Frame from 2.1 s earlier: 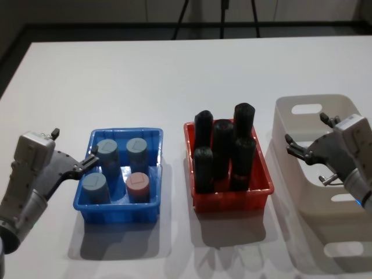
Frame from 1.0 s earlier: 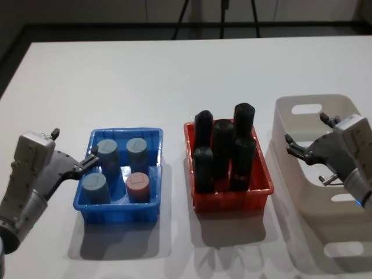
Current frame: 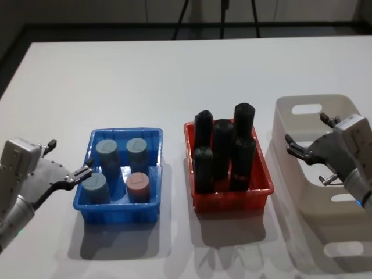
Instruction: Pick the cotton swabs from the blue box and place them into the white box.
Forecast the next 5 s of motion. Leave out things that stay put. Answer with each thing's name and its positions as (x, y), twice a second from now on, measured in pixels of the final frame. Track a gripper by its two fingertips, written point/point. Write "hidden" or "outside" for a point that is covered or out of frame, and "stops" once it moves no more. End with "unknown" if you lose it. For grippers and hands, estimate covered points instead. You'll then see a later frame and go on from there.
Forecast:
left gripper: (54, 141)/(91, 160) (52, 149)/(88, 167) (56, 156)/(91, 173) (65, 161)/(99, 177) (70, 166)/(103, 181) (75, 168)/(107, 184) (79, 169)/(110, 185) (82, 170)/(113, 187) stops

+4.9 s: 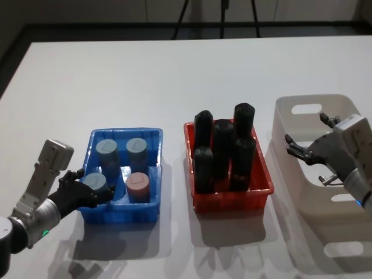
cotton swab jar with blue lid: (97, 191) (97, 191) (97, 191) (96, 191) (97, 191) (98, 191) (99, 187) (96, 174) (92, 165) (92, 164) (98, 167)
left gripper: (83, 170)/(113, 187) (85, 174)/(114, 190) (87, 176)/(116, 191) (87, 176)/(116, 191) (89, 178)/(114, 191) (91, 179)/(111, 189) (91, 175)/(112, 185) (85, 162)/(108, 173) (80, 152)/(105, 164) (79, 150)/(105, 165) (85, 152)/(109, 169)

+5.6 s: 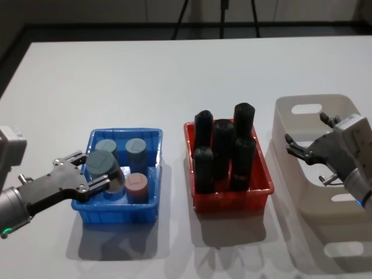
cotton swab jar with blue lid: (105, 171) (121, 173) (138, 174) (153, 177) (168, 183) (177, 188) (185, 192) stops
left gripper: (91, 155)/(115, 174) (108, 156)/(131, 176) (125, 158)/(147, 179) (141, 160)/(163, 184) (156, 164)/(176, 191) (166, 169)/(185, 197) (176, 172)/(194, 201) stops
right gripper: (287, 136)/(322, 115) (287, 136)/(322, 115) (287, 136)/(322, 115) (287, 136)/(322, 115) (287, 136)/(322, 115) (287, 136)/(322, 115) (287, 136)/(321, 115) (284, 138)/(318, 116) (281, 139)/(315, 117) (277, 142)/(310, 119) (267, 154)/(296, 126)

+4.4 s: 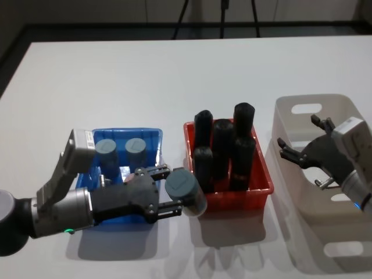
right gripper: (279, 140)/(313, 117) (269, 151)/(299, 125) (259, 163)/(286, 132) (249, 174)/(272, 139) (242, 185)/(262, 148) (235, 197)/(251, 157) (228, 209)/(241, 166) (217, 213)/(228, 169) (207, 216)/(217, 172) (198, 217)/(208, 174) (189, 219)/(199, 176)

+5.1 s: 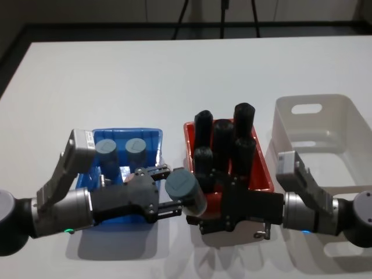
cotton swab jar with blue lid: (186, 192) (186, 193) (185, 193) (185, 193) (185, 193) (185, 192) (186, 192) (186, 193) (186, 193) (192, 194) (205, 190)
right gripper: (188, 219)/(197, 177) (182, 220)/(192, 177) (177, 220)/(186, 178) (171, 221)/(181, 179) (170, 220)/(180, 180) (173, 214)/(178, 187) (173, 214)/(178, 187) (173, 214)/(178, 187) (173, 215)/(179, 187) (179, 215)/(185, 188) (191, 211)/(199, 184)

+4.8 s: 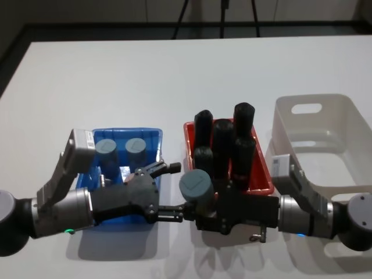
cotton swab jar with blue lid: (198, 194) (215, 184) (235, 171) (252, 161) (268, 154) (286, 146) (301, 140) (316, 136) (331, 133) (340, 130) (343, 125)
right gripper: (185, 214)/(192, 188) (200, 205)/(209, 178) (217, 189)/(230, 164) (233, 179)/(248, 154) (248, 170)/(265, 146) (266, 161)/(284, 138) (280, 153)/(300, 132) (294, 148)/(315, 128) (308, 143)/(330, 125) (317, 139)/(340, 123) (322, 134)/(346, 119)

